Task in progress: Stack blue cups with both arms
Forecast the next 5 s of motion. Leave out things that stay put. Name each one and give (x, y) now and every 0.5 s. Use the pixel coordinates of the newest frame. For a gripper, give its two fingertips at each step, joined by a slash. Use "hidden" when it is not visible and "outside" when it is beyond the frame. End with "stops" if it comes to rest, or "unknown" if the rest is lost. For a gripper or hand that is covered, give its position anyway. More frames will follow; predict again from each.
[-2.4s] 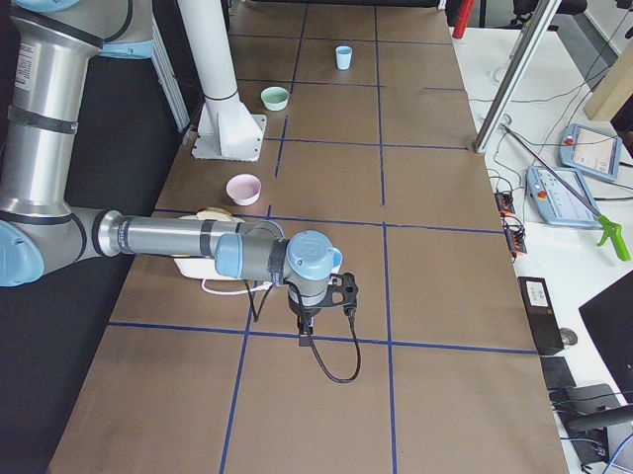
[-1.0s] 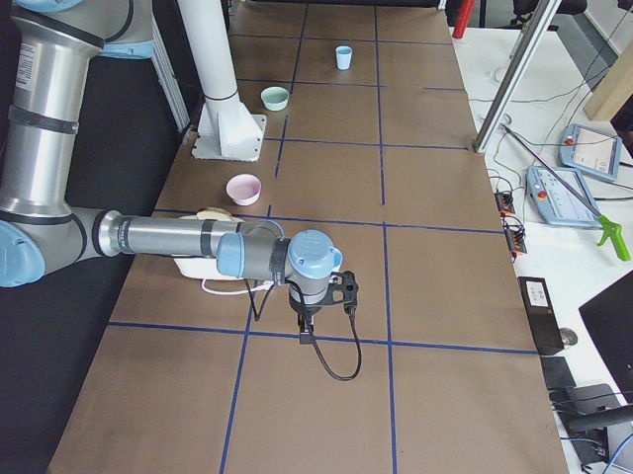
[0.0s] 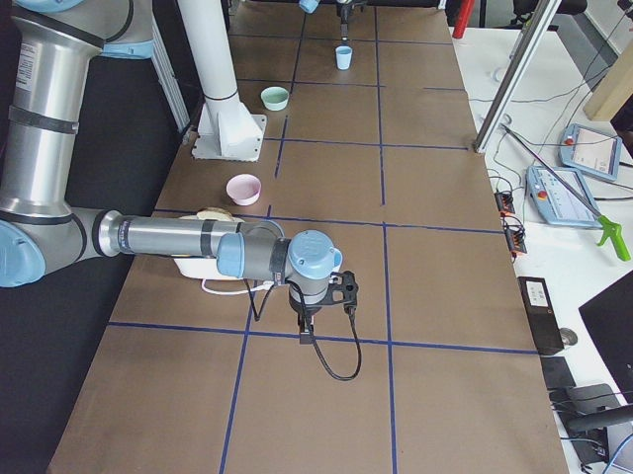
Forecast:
light blue cup: (343, 57) (342, 58) (342, 58) (342, 60) (343, 84) (344, 110) (345, 126) (343, 129) stops
robot's left gripper: (345, 39)/(344, 47) (341, 46)/(341, 54) (340, 52)/(340, 57) (342, 58)/(342, 58) (353, 72)/(353, 72) (345, 104)/(345, 105) (340, 126)/(340, 127) (340, 121)/(340, 129) (353, 81)/(350, 93) (370, 24)/(363, 34) outside
robot's right gripper: (304, 302)/(304, 336) (304, 302)/(304, 336) (303, 302)/(304, 336) (303, 302)/(304, 336) (304, 301)/(304, 336) (304, 301)/(304, 335) (304, 301)/(304, 335) (308, 298)/(310, 332) (313, 294)/(317, 328) (315, 292)/(319, 326) (325, 280)/(328, 313)

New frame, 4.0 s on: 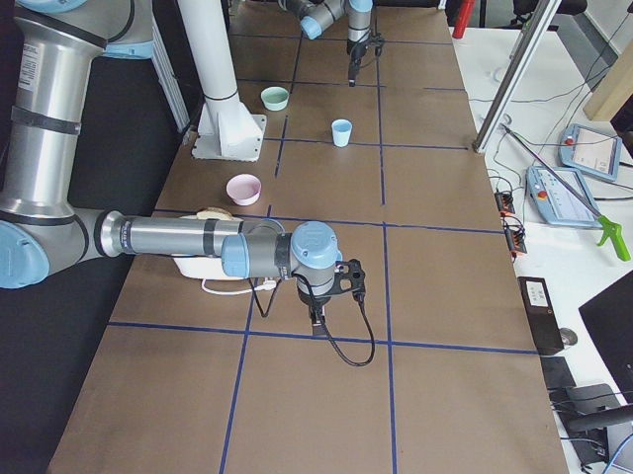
light blue cup: (329, 263) (329, 263) (329, 263) (329, 263) (329, 263) (329, 263) (329, 264) (339, 223) (351, 175) (355, 138) (346, 117)
robot's left gripper: (355, 76)/(351, 88) (370, 19)/(363, 29) outside outside stops
robot's right gripper: (313, 294)/(317, 328) (316, 292)/(319, 325) (326, 279)/(328, 311) (336, 257)/(335, 286) (333, 254)/(332, 281) (329, 265)/(329, 291) (334, 270)/(334, 278) (337, 250)/(337, 251) (354, 188)/(354, 189) (351, 134)/(350, 134) (340, 116)/(339, 117)

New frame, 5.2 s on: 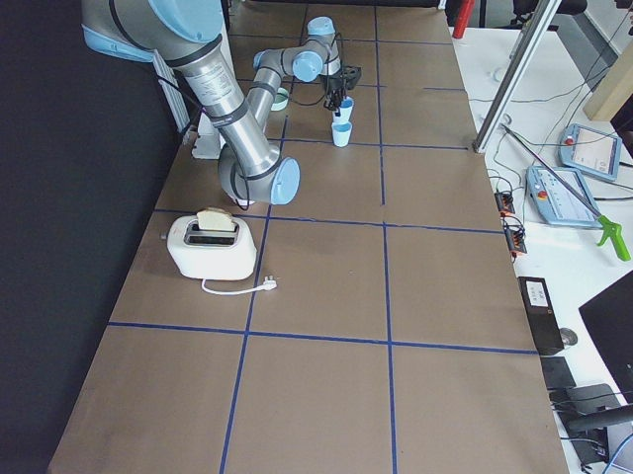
light blue cup: (343, 111) (342, 119) (341, 127) hidden hidden (341, 129) stops
robot's right gripper: (338, 117)/(338, 118) (338, 119)/(338, 120) (346, 111)/(338, 124) (366, 135)/(363, 153) (365, 205)/(371, 230) (321, 274)/(327, 306) (299, 291)/(302, 326) stops

